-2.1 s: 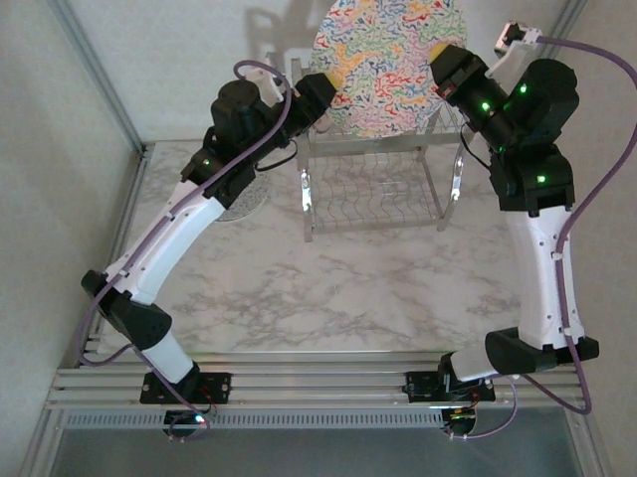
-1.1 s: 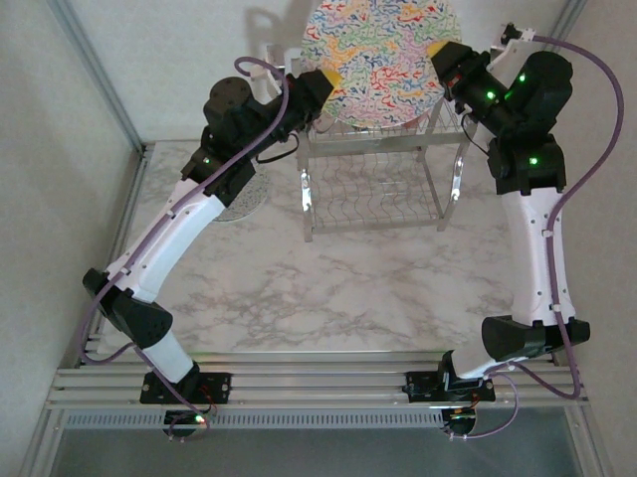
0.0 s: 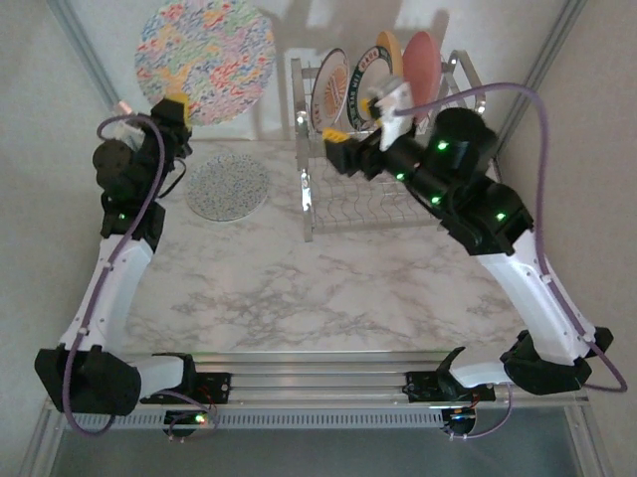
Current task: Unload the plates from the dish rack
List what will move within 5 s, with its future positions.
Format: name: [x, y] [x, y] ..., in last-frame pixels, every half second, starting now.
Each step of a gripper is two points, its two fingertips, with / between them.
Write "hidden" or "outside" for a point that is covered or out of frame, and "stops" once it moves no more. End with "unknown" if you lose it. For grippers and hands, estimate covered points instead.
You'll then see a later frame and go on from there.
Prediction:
multicolored patterned plate: [205, 60] [199, 156] [218, 194] [223, 190] [225, 188] stops
robot's left gripper: [187, 99]/[186, 97] [186, 186]/[186, 184] [203, 221]/[203, 219] [209, 212]/[209, 210] [209, 207]/[209, 206] [210, 206]/[210, 204] [211, 206]/[213, 193] [209, 210]/[214, 193] [207, 217]/[212, 199] [203, 219]/[210, 201] [192, 218]/[203, 190]
robot's right gripper: [327, 130]/[361, 105] [283, 169]/[313, 132] [283, 173]/[313, 137] [285, 171]/[317, 135] [286, 170]/[318, 134] [286, 170]/[319, 134] [285, 170]/[318, 135] [285, 171]/[318, 136] [284, 171]/[318, 136] [285, 173]/[318, 138] [302, 147]/[342, 115]

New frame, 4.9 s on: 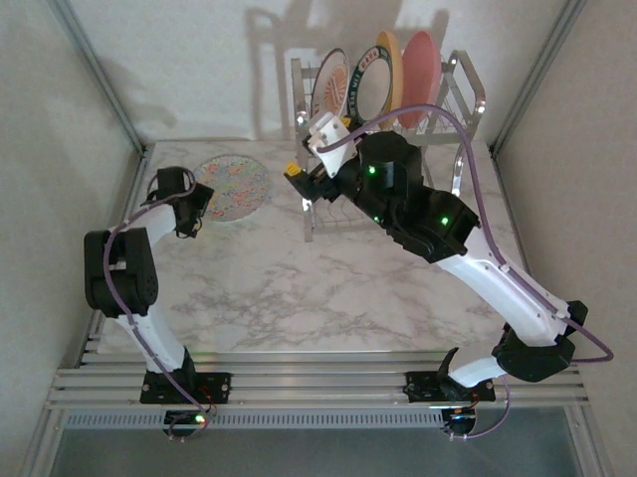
pink plate: [421, 80] [421, 80] [421, 80] [421, 80] [421, 80] [421, 80] [419, 77] [421, 54] [425, 58] [455, 44] [476, 59]
robot's left gripper: [196, 223]/[207, 196] [197, 173]/[209, 143] [227, 128]/[242, 107] [223, 115]/[237, 96] [222, 102]/[233, 84] [222, 100]/[233, 82] [222, 100]/[233, 82] [222, 99]/[233, 81] [220, 96]/[231, 79] [223, 97]/[233, 79] [250, 97]/[261, 80]
robot's right gripper: [292, 161]/[329, 128] [454, 45]/[511, 46] [418, 65]/[454, 63] [427, 66]/[451, 64] [433, 67]/[443, 66] [440, 63]/[443, 63] [436, 58]/[439, 58] [444, 39]/[445, 39] [451, 40]/[452, 40] [483, 28]/[484, 28] [535, 23]/[536, 23]

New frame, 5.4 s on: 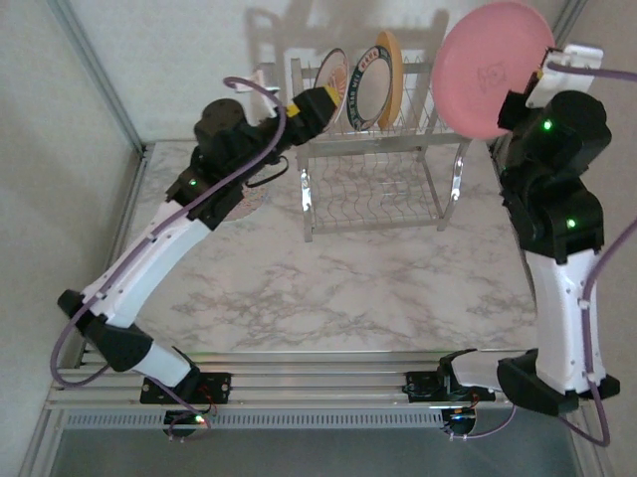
pink plate: [494, 71] [440, 113] [419, 120] [388, 112] [319, 155] [264, 229] [252, 261] stops
robot's left gripper: [315, 104]/[336, 93] [366, 120]/[388, 117] [373, 121]/[373, 121] [352, 112]/[354, 111] [268, 159]/[269, 158] [223, 248]/[224, 247] [223, 286]/[224, 284] [228, 283]/[229, 281] [226, 285]/[233, 276] [220, 280]/[235, 261] [203, 221]/[219, 197]
robot's right gripper: [549, 74]/[551, 75] [491, 118]/[492, 118] [470, 118]/[472, 118] [428, 110]/[463, 113] [388, 122]/[416, 118] [354, 187]/[383, 173] [345, 204]/[369, 185] [334, 217]/[355, 197] [332, 214]/[353, 194] [345, 180]/[377, 163] [375, 82]/[421, 77]

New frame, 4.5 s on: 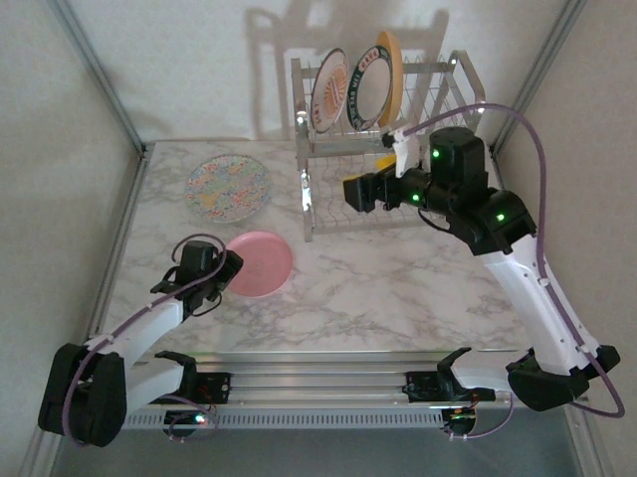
orange plate: [386, 81] [386, 81] [386, 81] [386, 81] [389, 80] [391, 79] [393, 71] [394, 62] [395, 60] [412, 47] [438, 37]
robot's left gripper: [220, 280]/[235, 261] [203, 223]/[220, 198] [204, 180]/[220, 156] [205, 176]/[221, 151] [207, 175]/[223, 151] [207, 175]/[223, 151] [207, 175]/[223, 151] [207, 175]/[223, 151] [207, 175]/[223, 151] [208, 165]/[223, 140] [223, 142]/[235, 118]
robot's right gripper: [344, 182]/[376, 165] [375, 83]/[421, 78] [378, 60]/[415, 57] [388, 56]/[411, 53] [399, 48]/[411, 46] [404, 43]/[408, 42] [407, 37]/[409, 36] [410, 29]/[411, 29] [406, 33]/[407, 33] [432, 18]/[433, 18] [460, 7]/[461, 7]

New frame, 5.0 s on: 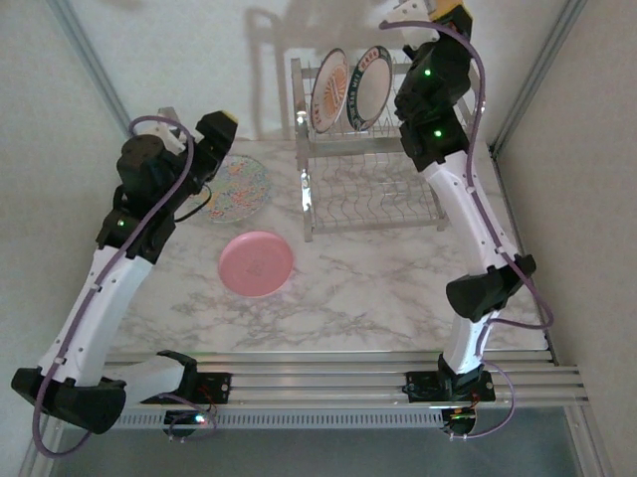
orange plate: [438, 37] [473, 54] [453, 114] [414, 138] [373, 161] [332, 183] [291, 206] [256, 248] [252, 253] [254, 258] [255, 262]
robot's left gripper: [222, 143]/[234, 119] [273, 131]/[289, 111] [332, 132]/[352, 121] [348, 138]/[365, 131] [354, 141]/[355, 141] [338, 144]/[339, 144] [252, 207]/[253, 206] [221, 260]/[222, 259] [219, 266]/[220, 265] [221, 272]/[222, 271] [221, 273]/[225, 269]
robot's right gripper: [459, 7]/[460, 7] [512, 20]/[514, 20] [513, 93]/[514, 93] [461, 119]/[462, 119] [446, 123]/[447, 123] [411, 127]/[450, 126] [386, 163]/[421, 157] [341, 236]/[369, 224] [334, 236]/[361, 222] [331, 233]/[358, 219] [330, 232]/[357, 219]

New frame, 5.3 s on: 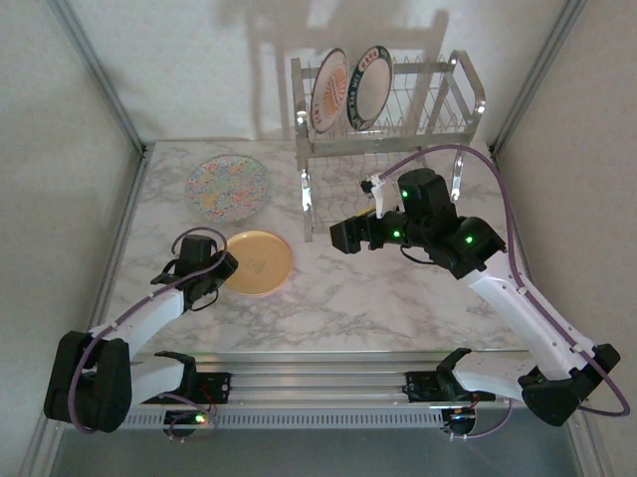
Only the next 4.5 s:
white plate with green rim: [369, 88] [369, 88] [369, 88] [369, 88] [369, 88] [368, 86] [370, 79] [388, 64] [411, 56] [412, 61]
robot's left gripper: [218, 274]/[230, 262] [212, 263]/[233, 243] [207, 184]/[225, 161] [216, 126]/[229, 108] [213, 118]/[225, 100] [215, 118]/[227, 101] [217, 119]/[229, 102] [244, 117]/[257, 101] [309, 114]/[325, 102] [347, 117]/[363, 108]
robot's right gripper: [330, 231]/[358, 218] [351, 168]/[389, 160] [369, 92]/[409, 96] [372, 87]/[400, 91] [369, 91]/[386, 93] [379, 88]/[383, 89] [378, 82]/[381, 82] [398, 64]/[402, 64] [442, 65]/[446, 65] [415, 81]/[417, 83]

